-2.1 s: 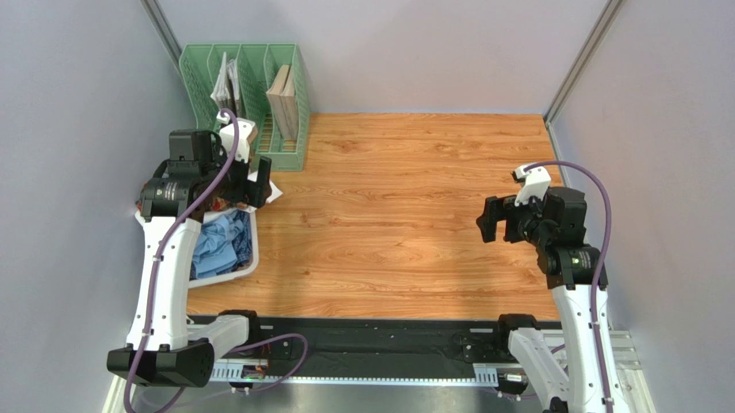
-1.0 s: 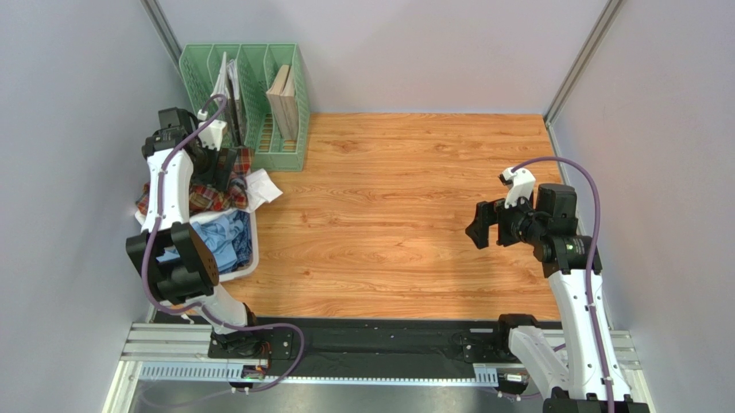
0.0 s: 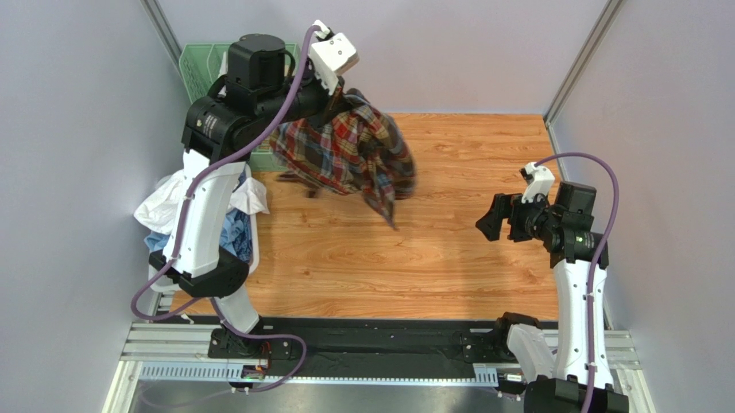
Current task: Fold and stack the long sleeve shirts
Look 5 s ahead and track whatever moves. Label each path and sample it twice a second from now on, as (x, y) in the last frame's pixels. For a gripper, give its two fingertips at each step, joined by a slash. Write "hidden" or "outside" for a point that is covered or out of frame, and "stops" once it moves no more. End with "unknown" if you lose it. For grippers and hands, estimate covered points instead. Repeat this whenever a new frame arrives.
plaid long sleeve shirt: (345, 153) (400, 224) (411, 239) (411, 239) (400, 210) (414, 216) (410, 220) (410, 218) (406, 206) (406, 223) (403, 240)
robot's left gripper: (348, 101)/(348, 101) (296, 167)/(319, 183) (316, 210)/(328, 227) (329, 204)/(334, 216) (333, 252)/(333, 261) (424, 266)/(423, 278) (357, 175)/(365, 190) (348, 212)/(348, 212) (393, 276)/(395, 284) (353, 200)/(360, 211) (334, 253)/(334, 253)
robot's right gripper: (476, 224)/(506, 221) (480, 222)/(509, 219) (471, 241)/(487, 236) (479, 245)/(487, 242) (447, 173)/(455, 169) (492, 162)/(511, 162) (447, 226)/(465, 234) (440, 244)/(440, 244) (449, 175)/(458, 173) (465, 227)/(488, 221) (475, 227)/(496, 221)

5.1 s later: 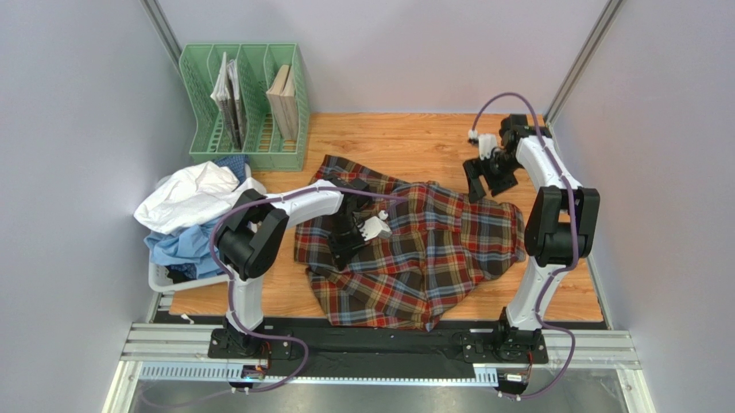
plaid long sleeve shirt: (402, 245) (399, 245) (399, 245) (399, 243) (399, 252) (400, 267) (400, 267) (401, 264) (413, 240) (408, 244) (403, 250)
robot's left gripper: (341, 268)/(341, 269) (329, 139)/(346, 158) (335, 158)/(348, 174) (339, 167)/(339, 167) (316, 209)/(316, 209) (305, 236)/(306, 249) (315, 229)/(321, 245) (315, 238)/(316, 239) (322, 214)/(324, 217) (321, 212)/(325, 219) (362, 228)/(368, 239)
robot's right gripper: (471, 203)/(491, 196) (430, 186)/(447, 176) (432, 191)/(449, 182) (442, 189)/(442, 189) (454, 278)/(457, 268) (459, 224)/(472, 208) (425, 201)/(445, 195) (428, 194)/(428, 194) (482, 98)/(482, 98) (458, 248)/(459, 244) (470, 245)/(487, 227)

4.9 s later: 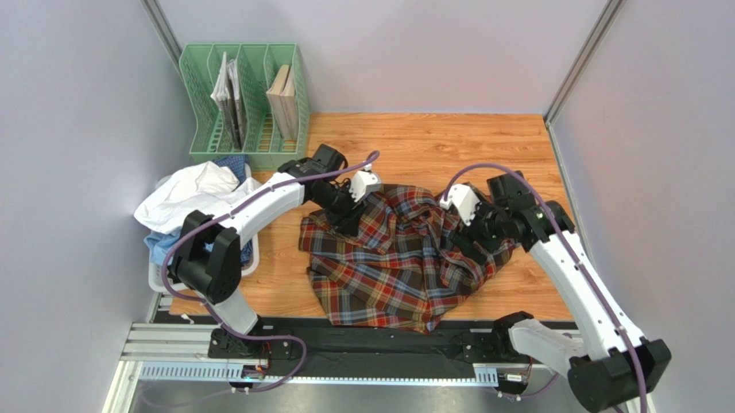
robot's left gripper: (352, 224)/(357, 235) (379, 231)/(386, 242) (383, 235)/(391, 246) (385, 229)/(395, 239) (389, 221)/(398, 228) (381, 222)/(381, 222) (349, 177)/(349, 177) (342, 205)/(342, 205) (338, 228)/(340, 240) (329, 225)/(342, 235) (341, 243)/(355, 252)
robot's right gripper: (465, 255)/(478, 230) (474, 227)/(490, 225) (463, 226)/(477, 227) (460, 231)/(460, 231) (463, 223)/(463, 223) (470, 216)/(470, 216) (529, 147)/(529, 147) (529, 137)/(529, 137) (497, 180)/(497, 180) (513, 149)/(513, 149) (516, 140)/(516, 140)

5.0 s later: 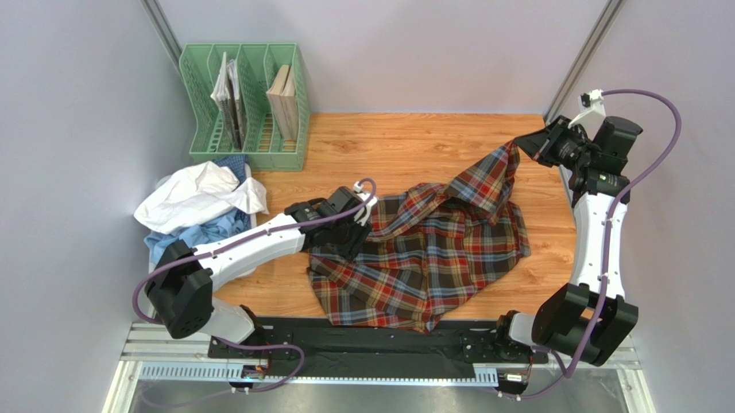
plaid long sleeve shirt: (416, 247) (416, 247) (416, 232) (420, 216) (429, 217) (437, 224) (414, 223) (415, 224) (415, 223) (425, 203) (426, 201)
robot's left gripper: (343, 245)/(356, 253) (344, 249)/(349, 253) (327, 177)/(327, 177) (301, 125)/(301, 125) (242, 144)/(242, 144) (335, 121)/(335, 121) (339, 124)/(353, 144) (333, 169)/(343, 186) (327, 210)/(336, 222) (327, 202)/(336, 212) (349, 265)/(344, 284)
robot's right gripper: (516, 140)/(516, 140) (517, 137)/(517, 137) (532, 113)/(532, 113) (608, 66)/(608, 66) outside (602, 57)/(602, 57) (487, 104)/(518, 92) (509, 212)/(518, 209) (507, 246)/(515, 244) (525, 200)/(541, 193) (495, 224)/(509, 216)

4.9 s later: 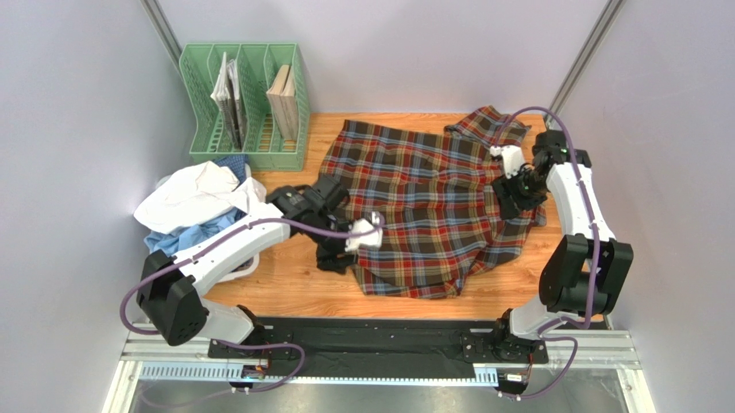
robot's left gripper: (348, 253)/(345, 273) (368, 281)/(355, 298) (369, 303)/(369, 303) (436, 233)/(436, 233) (364, 198)/(374, 197) (382, 190)/(385, 208) (393, 195)/(389, 215) (414, 200)/(414, 200) (445, 287)/(445, 287) (442, 245)/(442, 249) (332, 253)/(330, 269)
robot's right gripper: (502, 218)/(517, 209) (485, 232)/(497, 226) (485, 220)/(497, 215) (492, 199)/(510, 193) (497, 213)/(510, 209) (486, 223)/(498, 217) (493, 216)/(506, 211) (506, 215)/(519, 212) (518, 210)/(530, 207) (510, 221)/(521, 217) (458, 238)/(467, 228)

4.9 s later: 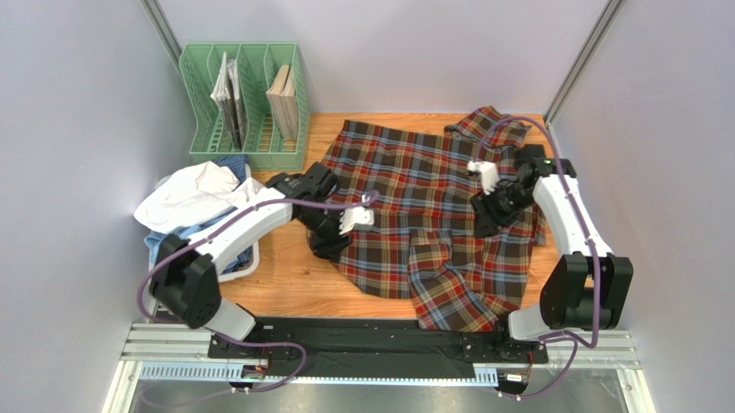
plaid long sleeve shirt: (432, 213) (432, 213) (449, 209) stops
robot's left gripper: (342, 249)/(341, 263) (332, 245)/(328, 258) (360, 210)/(360, 210) (358, 193)/(358, 208) (361, 190)/(367, 196) (316, 152)/(339, 165) (319, 162)/(339, 173) (320, 168)/(340, 178) stops
robot's right gripper: (474, 237)/(484, 228) (432, 241)/(439, 233) (454, 226)/(461, 221) (465, 223)/(474, 220) (442, 215)/(447, 213) (369, 214)/(374, 209) (394, 208)/(401, 202) (432, 200)/(441, 193) (400, 198)/(408, 190) (399, 212)/(411, 200) (401, 216)/(409, 208)

